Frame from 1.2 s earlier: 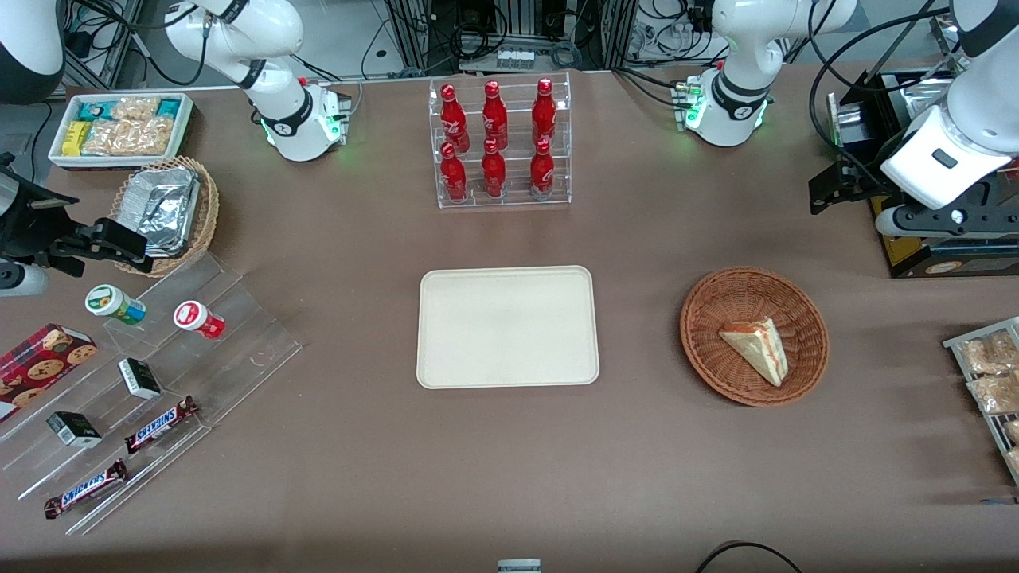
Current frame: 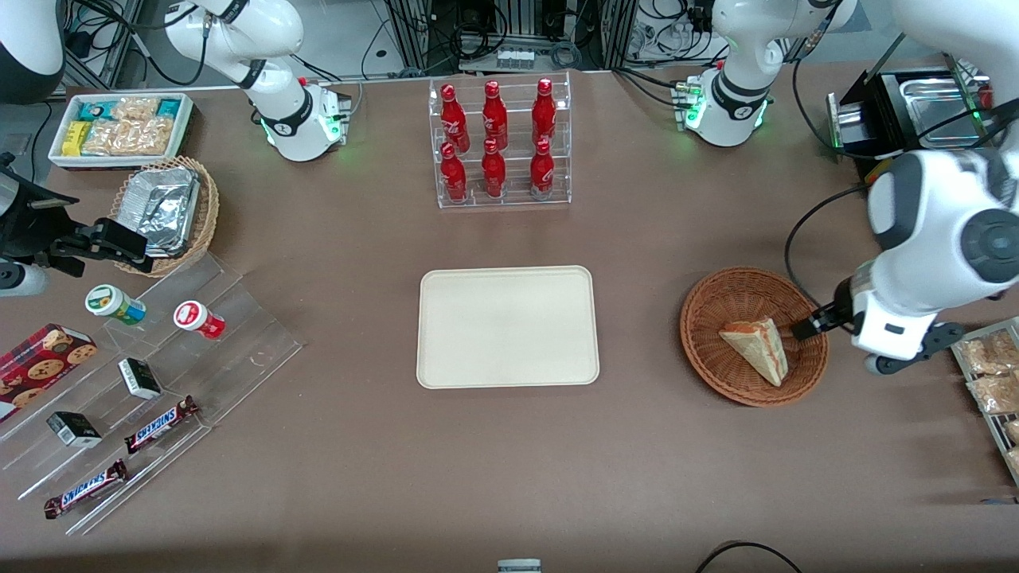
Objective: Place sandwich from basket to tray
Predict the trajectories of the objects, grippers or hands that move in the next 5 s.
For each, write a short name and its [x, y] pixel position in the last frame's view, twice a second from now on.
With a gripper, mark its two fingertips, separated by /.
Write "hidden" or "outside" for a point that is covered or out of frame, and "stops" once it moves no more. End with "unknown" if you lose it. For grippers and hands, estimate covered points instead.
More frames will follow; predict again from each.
triangular sandwich: [759, 347] [759, 347] [759, 347] [759, 330] [753, 309] [652, 300] [567, 322] [515, 338] stops
gripper: [797, 333]/[841, 309] [760, 345]/[791, 318] [751, 345]/[777, 319] [762, 344]/[770, 335] [752, 295]/[759, 290] [649, 265]/[658, 262] [541, 293]/[548, 292] [511, 321]/[518, 321] [498, 324]/[526, 321] [554, 309]/[604, 290] [701, 304]/[756, 279]

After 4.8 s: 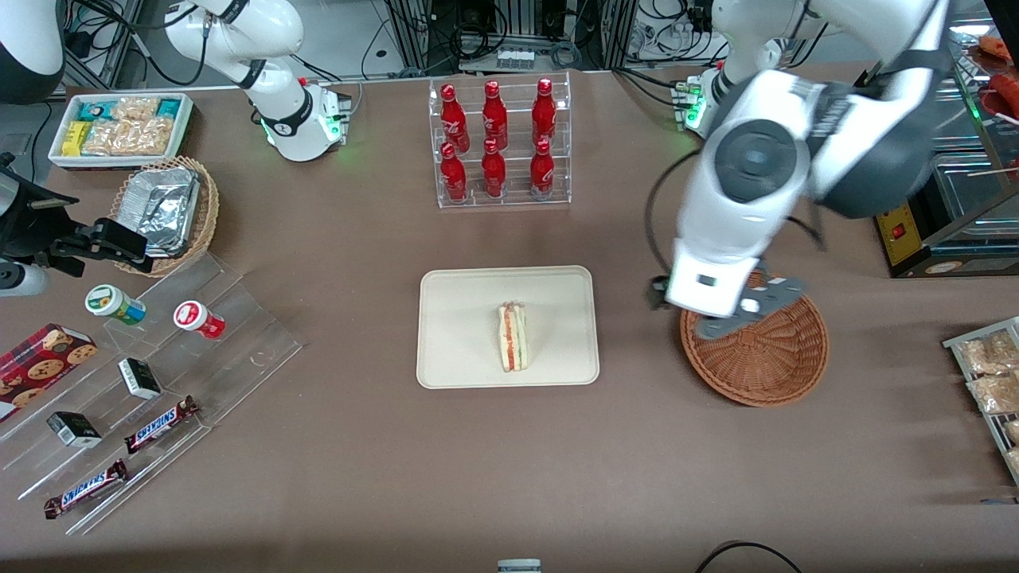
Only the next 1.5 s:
gripper: [667, 304]/[721, 278] [768, 290]/[827, 271] [809, 262]/[871, 252] [822, 241]/[883, 236]

